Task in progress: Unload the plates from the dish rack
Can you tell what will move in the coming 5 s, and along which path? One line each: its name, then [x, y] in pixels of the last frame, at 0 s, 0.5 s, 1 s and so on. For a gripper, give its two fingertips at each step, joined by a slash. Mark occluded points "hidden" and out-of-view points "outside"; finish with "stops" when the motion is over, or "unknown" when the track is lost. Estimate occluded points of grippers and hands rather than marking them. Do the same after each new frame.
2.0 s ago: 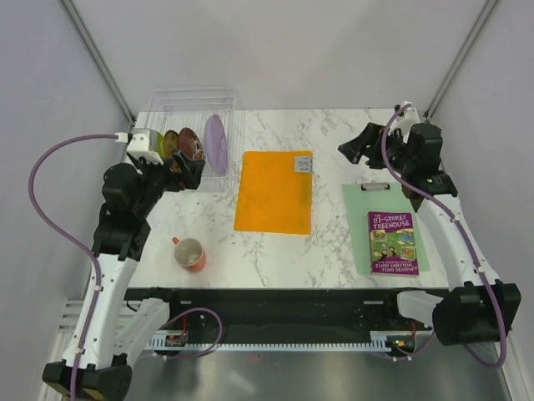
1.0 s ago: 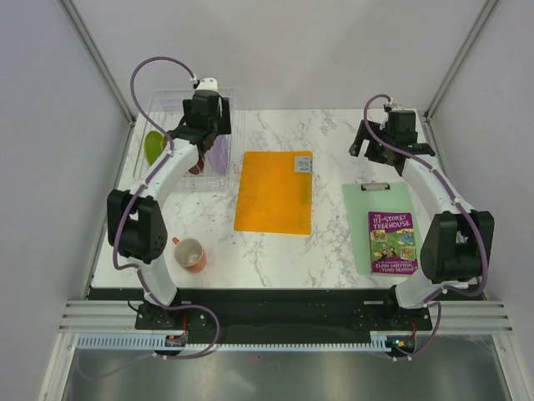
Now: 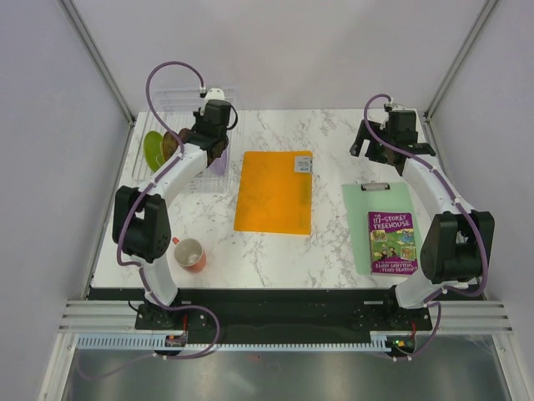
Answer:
purple plate: [216, 145] hidden [250, 114] [272, 141] [278, 150] [290, 139] [346, 107] [339, 137] [337, 145] stops
robot's left gripper: [202, 132]/[202, 132] [195, 116]/[195, 116] [209, 105]/[209, 105] [246, 137]/[246, 137] [247, 141]/[247, 141] [234, 143]/[260, 140] [205, 146]/[235, 142] [173, 154]/[201, 146] [168, 149]/[195, 140] [170, 152]/[194, 146] [183, 153]/[183, 153]
robot's right gripper: [352, 150]/[377, 156] [351, 152]/[376, 159] [335, 139]/[359, 144] [297, 142]/[315, 145] [296, 150]/[314, 155] [310, 148]/[310, 148] [366, 124]/[366, 124] [352, 152]/[359, 157] [366, 127]/[387, 138] [366, 139]/[389, 148] [364, 150]/[387, 159]

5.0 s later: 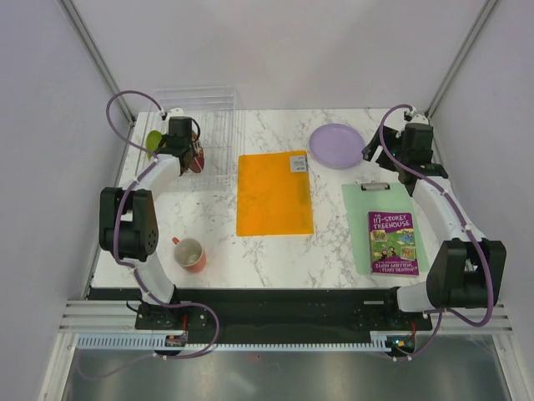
red floral plate: [193, 150] [189, 147] hidden [237, 138] [254, 149] [270, 148] [337, 121] [334, 134] [334, 139] stops
robot's left gripper: [183, 152]/[183, 152] [180, 144]/[180, 144] [182, 126]/[182, 126] [226, 147]/[226, 147] [239, 153]/[239, 153] [238, 163]/[252, 156] [199, 150]/[223, 146] [179, 151]/[207, 146] [178, 151]/[206, 146] [170, 153]/[199, 146] [155, 153]/[181, 144]
robot's right gripper: [364, 151]/[387, 159] [362, 154]/[385, 162] [333, 151]/[355, 156] [275, 154]/[292, 155] [267, 153]/[282, 156] [281, 156]/[281, 156] [353, 128]/[353, 128] [347, 143]/[347, 143] [341, 141]/[349, 148] [350, 132]/[366, 141] [354, 146]/[371, 154]

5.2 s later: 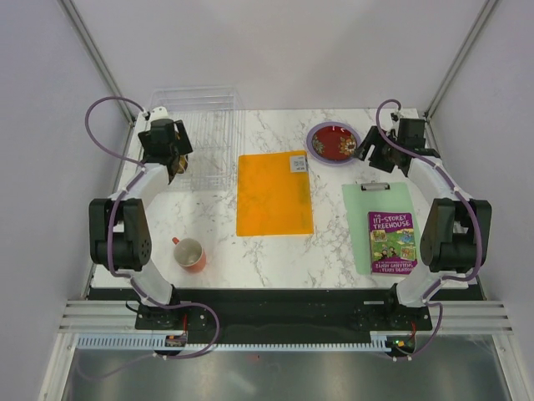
yellow patterned plate: [175, 152] [175, 152] [178, 146] [170, 127] [202, 129] [235, 143] [268, 155] [336, 131] [337, 141] stops
robot's left gripper: [158, 150]/[182, 143] [167, 148]/[177, 145] [168, 149]/[168, 149] [156, 127]/[156, 127] [202, 136]/[202, 136] [241, 155]/[241, 155] [236, 160]/[251, 155] [199, 161]/[220, 156] [170, 165]/[197, 158] [156, 169]/[185, 160] [131, 156]/[158, 144]
robot's right gripper: [352, 155]/[369, 163] [352, 155]/[368, 162] [352, 155]/[368, 162] [348, 156]/[364, 163] [300, 152]/[316, 154] [272, 151]/[285, 153] [283, 156]/[283, 156] [358, 134]/[358, 134] [349, 142]/[350, 142] [343, 138]/[356, 148] [356, 131]/[374, 139]

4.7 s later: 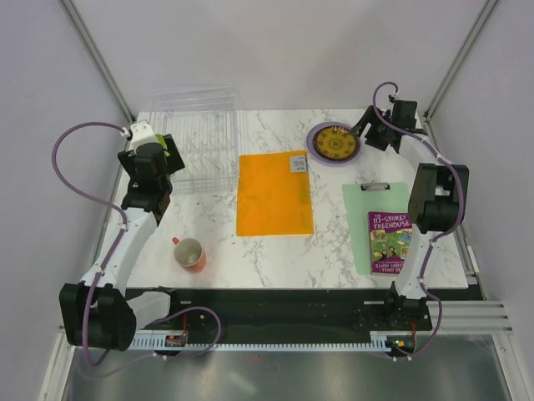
lime green plate: [162, 155] [164, 155] [164, 155] [165, 156] [163, 146] [158, 128] [213, 154] [244, 163] [253, 166] [315, 138] [342, 132]
robot's left gripper: [141, 164]/[169, 153] [132, 155]/[157, 145] [144, 149]/[161, 143] [153, 149]/[157, 148] [151, 146]/[153, 146] [140, 123]/[142, 122] [191, 143]/[192, 142] [231, 160]/[232, 159] [236, 164]/[245, 160] [201, 168]/[220, 163] [183, 179]/[208, 173]
robot's right gripper: [349, 133]/[365, 142] [357, 139]/[376, 147] [355, 154]/[373, 162] [354, 153]/[371, 160] [353, 153]/[370, 160] [352, 151]/[370, 158] [299, 151]/[316, 154] [265, 159]/[280, 162] [266, 166]/[266, 166] [342, 132]/[342, 132] [356, 137]/[356, 137]

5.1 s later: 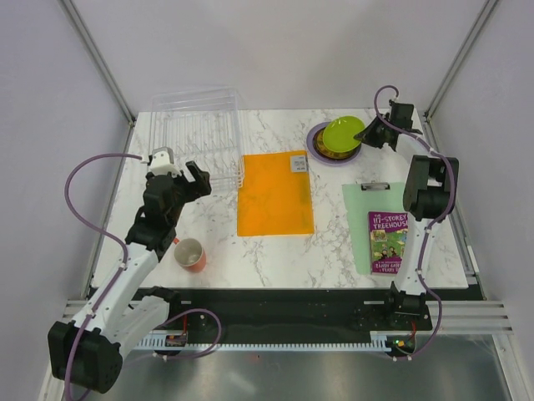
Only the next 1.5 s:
robot's right gripper: [356, 139]/[356, 139] [344, 139]/[352, 146] [352, 131]/[371, 140] [356, 149]/[382, 152]

